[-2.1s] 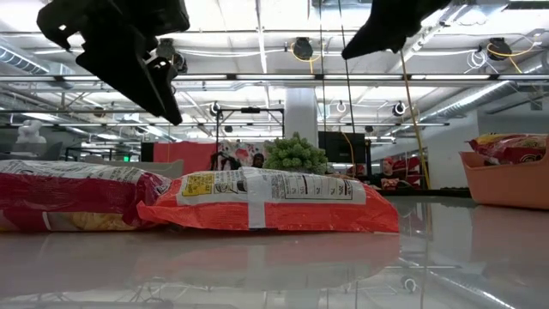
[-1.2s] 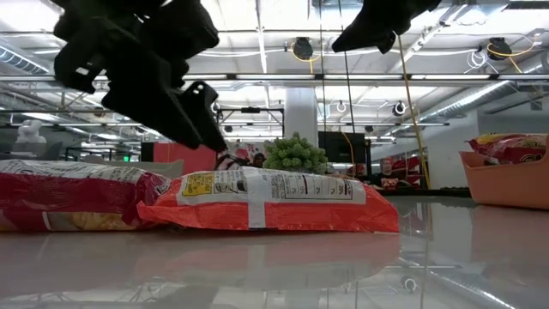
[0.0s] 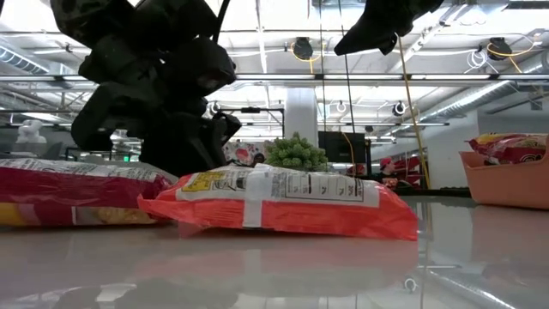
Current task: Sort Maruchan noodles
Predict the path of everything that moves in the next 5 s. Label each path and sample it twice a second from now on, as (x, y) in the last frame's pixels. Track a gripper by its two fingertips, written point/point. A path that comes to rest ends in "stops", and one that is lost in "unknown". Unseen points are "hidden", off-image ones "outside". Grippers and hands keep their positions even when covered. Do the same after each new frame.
orange Maruchan ramen packet: (276, 203) (269, 182) (240, 149) (235, 145) (230, 141) (226, 140) (230, 137) (238, 111) (244, 84) (239, 72) (230, 54)
blue soy sauce ramen packet: hidden hidden (300, 193) (302, 193) (305, 192) (311, 192) (314, 192) stops
robot's left gripper: (232, 189)/(224, 191) (242, 139)/(241, 139) (233, 95)/(233, 95) (228, 79)/(228, 79) (231, 79)/(231, 79) (228, 84)/(227, 84) (228, 85)/(226, 83) (216, 62)/(212, 53) (215, 72)/(211, 60) (225, 65)/(225, 54) (231, 58)/(229, 41)
robot's right gripper: (335, 50)/(335, 51) (335, 53)/(335, 53) (318, 75)/(318, 77) (274, 58)/(275, 79) (243, 85)/(248, 109) (237, 113)/(241, 124) (239, 115)/(242, 121) (254, 83)/(255, 90) (254, 55)/(256, 62) (251, 47)/(252, 54) (245, 24)/(246, 32)

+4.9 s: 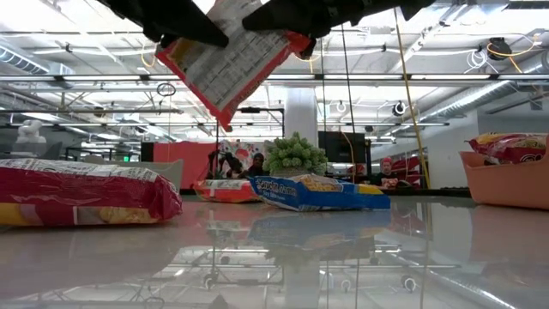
orange Maruchan ramen packet: (230, 54) (230, 54) (228, 54) (145, 66) (69, 87) (29, 105) (9, 116) (5, 126) (2, 128) hidden hidden
robot's left gripper: (229, 60)/(227, 45) (240, 60)/(238, 52) (236, 62)/(234, 57) (163, 77)/(149, 71) (70, 93)/(48, 86) (17, 113)/outside outside outside outside outside outside
robot's right gripper: (245, 25)/(246, 33) (245, 26)/(246, 34) (245, 27)/(247, 38) (280, 14)/(280, 29) (301, 27)/(301, 40) (298, 19)/(299, 34) stops

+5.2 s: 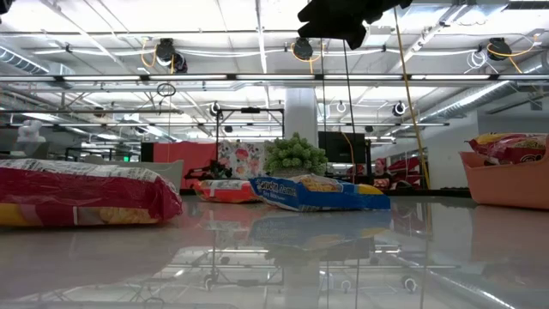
blue soy sauce ramen packet: (317, 192) (317, 192) (317, 192) (317, 192) (317, 192) (317, 192) (317, 192) (317, 192) (317, 192) (304, 194) (306, 154)
robot's left gripper: outside outside outside outside outside outside (69, 72)/(61, 72) (129, 44)/(123, 43) (137, 35)/(131, 34) (137, 35)/(131, 33) (150, 15)/(144, 12)
robot's right gripper: (299, 18)/(299, 32) (299, 18)/(299, 32) (299, 18)/(299, 33) (299, 19)/(300, 34) (299, 19)/(300, 34) (301, 25)/(302, 39) (343, 93)/(341, 104) (387, 165)/(383, 169) (375, 204)/(374, 203) (360, 212)/(360, 211) (331, 142)/(331, 142)

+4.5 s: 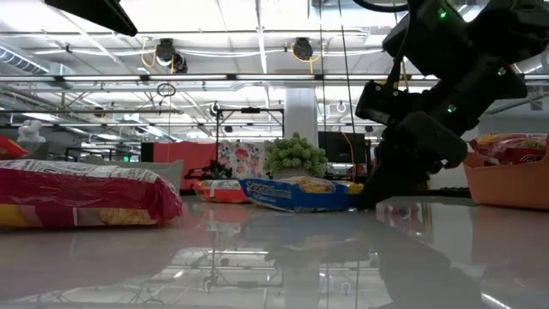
blue soy sauce ramen packet: (304, 194) (306, 154) (308, 114) (292, 99) (272, 90) (251, 82) (231, 90) (234, 89) (230, 88) (228, 89) (214, 62)
robot's left gripper: (137, 35)/(131, 33) (150, 15)/(144, 12) (155, 6)/(150, 3) (181, 16)/(174, 8) (218, 36)/(214, 25) (230, 49)/(227, 37) (223, 64)/(217, 55) (226, 78)/(215, 65) (233, 98)/(215, 89) (233, 88)/(227, 84) (218, 62)/(214, 54)
robot's right gripper: (360, 212)/(360, 211) (331, 142)/(331, 142) (318, 73)/(318, 73) (310, 43)/(310, 43) (309, 33)/(309, 33) (263, 35)/(263, 35) (238, 38)/(238, 38) (237, 34)/(237, 34) (238, 35)/(238, 35) (239, 40)/(239, 40) (252, 35)/(254, 37)

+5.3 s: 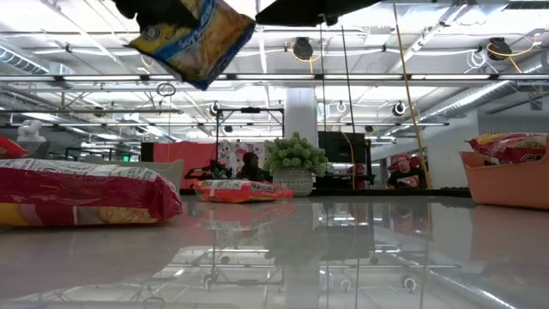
blue soy sauce ramen packet: (196, 31) (190, 26) (193, 24) (202, 35) (201, 45) (197, 26) (180, 27) (190, 23) (192, 23) (194, 9) (181, 19)
robot's left gripper: (199, 39)/(196, 28) (195, 35)/(193, 21) (198, 27)/(194, 10) (210, 40)/(207, 23) (208, 52)/(207, 35) (208, 35)/(206, 16) (192, 39)/(189, 16) (207, 44)/(204, 22) (215, 49)/(206, 13) (204, 21)/outside outside
robot's right gripper: (257, 17)/(261, 19) (256, 1)/(262, 7) (252, 10)/(257, 25) (255, 14)/(261, 31) (267, 28)/(266, 10) (250, 19)/outside (224, 43)/(218, 7) (220, 36)/(215, 9) (219, 34)/(215, 11) (219, 31)/(217, 8) (216, 41)/(216, 21)

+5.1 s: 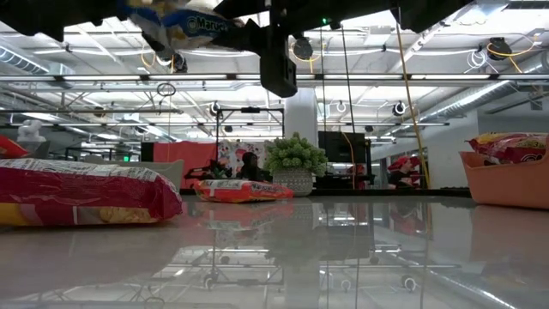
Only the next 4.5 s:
blue soy sauce ramen packet: (178, 22) (189, 190) stops
robot's left gripper: outside outside (191, 9)/outside (193, 21)/outside (195, 33)/(181, 14) (195, 46)/(183, 30) (194, 50)/(182, 33) stops
robot's right gripper: (216, 43)/(216, 23) (217, 42)/(218, 28) (212, 65)/(215, 59) (201, 109)/(203, 110) (209, 130)/(212, 130) (207, 180)/(213, 176) (208, 195)/(207, 188) (210, 180)/(211, 176) (214, 161)/(215, 160) (228, 179)/(234, 177)

